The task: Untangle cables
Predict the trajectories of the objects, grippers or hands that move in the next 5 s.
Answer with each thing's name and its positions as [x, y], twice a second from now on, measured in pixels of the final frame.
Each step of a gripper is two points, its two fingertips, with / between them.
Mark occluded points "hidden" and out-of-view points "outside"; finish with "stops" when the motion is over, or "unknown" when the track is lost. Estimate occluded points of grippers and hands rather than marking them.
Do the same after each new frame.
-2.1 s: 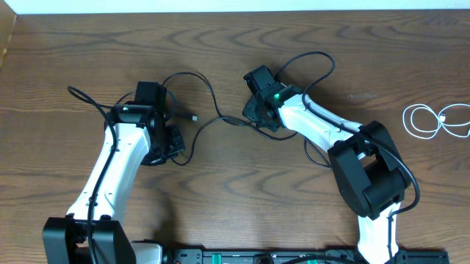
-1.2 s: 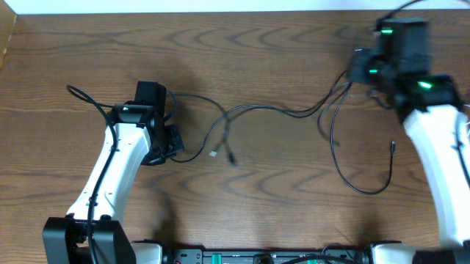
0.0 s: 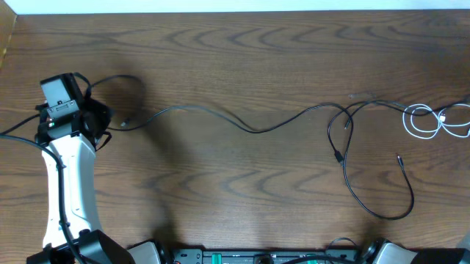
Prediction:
long black cable: [275, 136] [258, 134] [253, 133] [253, 133] [244, 127] [219, 112] [210, 118] [202, 123] [198, 125] stops
black USB cable: [404, 114] [383, 92] [377, 87] [376, 87] [376, 91] [374, 100] [390, 107] [406, 115] [413, 124] [413, 130] [413, 131]
robot's left gripper: [98, 120]/[99, 118] [175, 115]/[189, 109] [217, 129]/[245, 125] [251, 132]/[271, 127] [232, 107]/[233, 107] [129, 92]/[129, 92] [141, 108]/[142, 107] [193, 130]/[194, 129] [206, 139]/[207, 139] stops
robot's right gripper: outside [430, 48]/[430, 48] [417, 48]/[417, 48] [417, 50]/[417, 50] [427, 57]/[427, 57] [463, 74]/[463, 74] outside [469, 85]/[469, 85] outside [380, 78]/[406, 87] [357, 91]/[381, 104]

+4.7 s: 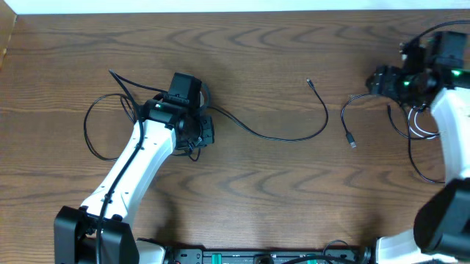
long black cable: [198, 125] [198, 125] [198, 125] [198, 125] [203, 123] [232, 131] [246, 136] [249, 136] [252, 136] [256, 136] [259, 136]
black USB cable: [413, 131] [413, 131] [422, 127] [450, 128] [447, 118] [443, 115] stops
robot's left gripper: [203, 138]/[205, 138] [202, 138]/[205, 138] [202, 138]/[205, 138] [202, 138]/[205, 138] [224, 117]/[225, 117] [282, 140]/[290, 143] [216, 127]/[236, 128] [168, 122]/[190, 114] [189, 127]/[208, 116] [211, 124]/[228, 116] [222, 125]/[238, 116]
robot's right gripper: [367, 83]/[393, 92] [348, 90]/[370, 104] [360, 97]/[360, 97] [461, 88]/[462, 89] [404, 74]/[424, 86] [369, 76]/[392, 85] [324, 99]/[352, 101] [289, 133]/[316, 126] [292, 143]/[320, 134] [295, 148]/[323, 140] [295, 148]/[323, 139]

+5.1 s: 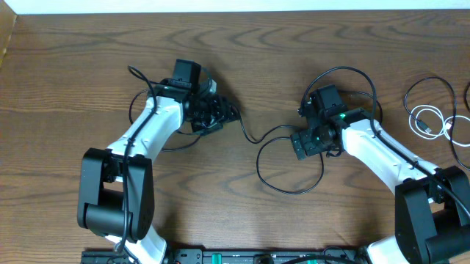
long black cable: [260, 136] [262, 136] [263, 137] [275, 136] [285, 142] [285, 142] [285, 142] [285, 142] [284, 142] [285, 142] [290, 141]
robot's left gripper: [224, 126]/[240, 118] [235, 125]/[249, 116] [238, 129]/[254, 124] [287, 115]/[288, 115] [277, 144]/[295, 149] [206, 118]/[232, 117] [171, 120]/[197, 112] stops
robot's right gripper: [295, 148]/[323, 139] [294, 148]/[324, 139] [294, 148]/[324, 139] [300, 144]/[330, 141] [318, 134]/[350, 142] [292, 124]/[320, 123] [243, 123]/[271, 110] [229, 118]/[255, 110] [228, 122]/[252, 117] [241, 122]/[246, 122] [255, 119]/[255, 119]

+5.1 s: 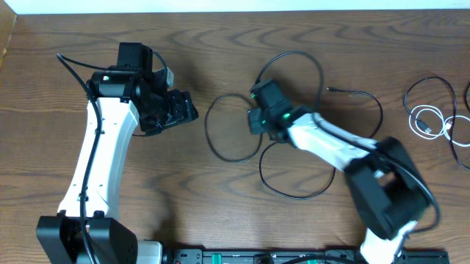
long black cable: [292, 140] [332, 131] [365, 134] [391, 149] [393, 154] [393, 154] [393, 154] [393, 154] [393, 154] [393, 155] [407, 149]
robot's left gripper: [171, 123]/[197, 115] [171, 123]/[197, 115] [171, 123]/[197, 115] [171, 123]/[197, 115] [171, 123]/[197, 115] [171, 124]/[197, 115] [171, 124]/[197, 116] [171, 124]/[197, 116] [180, 125]/[206, 120] [184, 126]/[211, 123] [184, 126]/[211, 123]
robot's right gripper: [260, 114]/[260, 114] [363, 78]/[363, 78] outside outside [388, 112]/[415, 128] [376, 132]/[400, 152] [375, 137]/[389, 160] [368, 136]/[382, 157] [372, 137]/[380, 150] [370, 148]/[372, 151] [379, 122]/[379, 122]

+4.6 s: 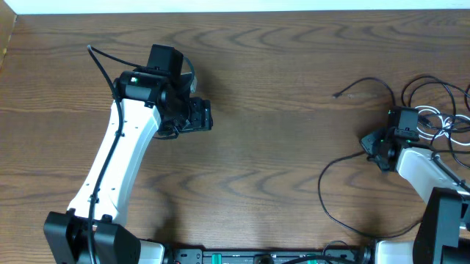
long black cable: [394, 155] [412, 147] [428, 140] [432, 144] [430, 150] stops
robot's left gripper: [184, 126]/[211, 123] [184, 126]/[211, 124] [184, 127]/[211, 124] [184, 127]/[212, 124] [174, 115]/[207, 113] [148, 144]/[186, 140] [138, 162]/[177, 154] [129, 176]/[170, 167] stops
robot's right gripper: [371, 147]/[371, 147] [397, 91]/[397, 91] outside outside [433, 102]/[454, 120] [358, 121]/[394, 130] [358, 137]/[399, 140] [367, 145]/[413, 147] [371, 148]/[417, 152] [395, 122]/[452, 124] [376, 135]/[424, 137]

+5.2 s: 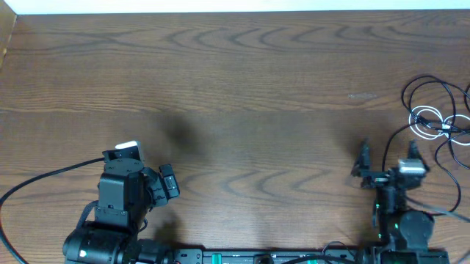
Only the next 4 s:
robot's left gripper: [129, 176]/[170, 167] [129, 176]/[170, 167] [129, 176]/[170, 167] [122, 171]/[162, 160] [129, 159]/[165, 150] [132, 146]/[171, 145] [137, 148]/[176, 150] stops
robot's right gripper: [360, 142]/[404, 143] [353, 147]/[395, 146] stops

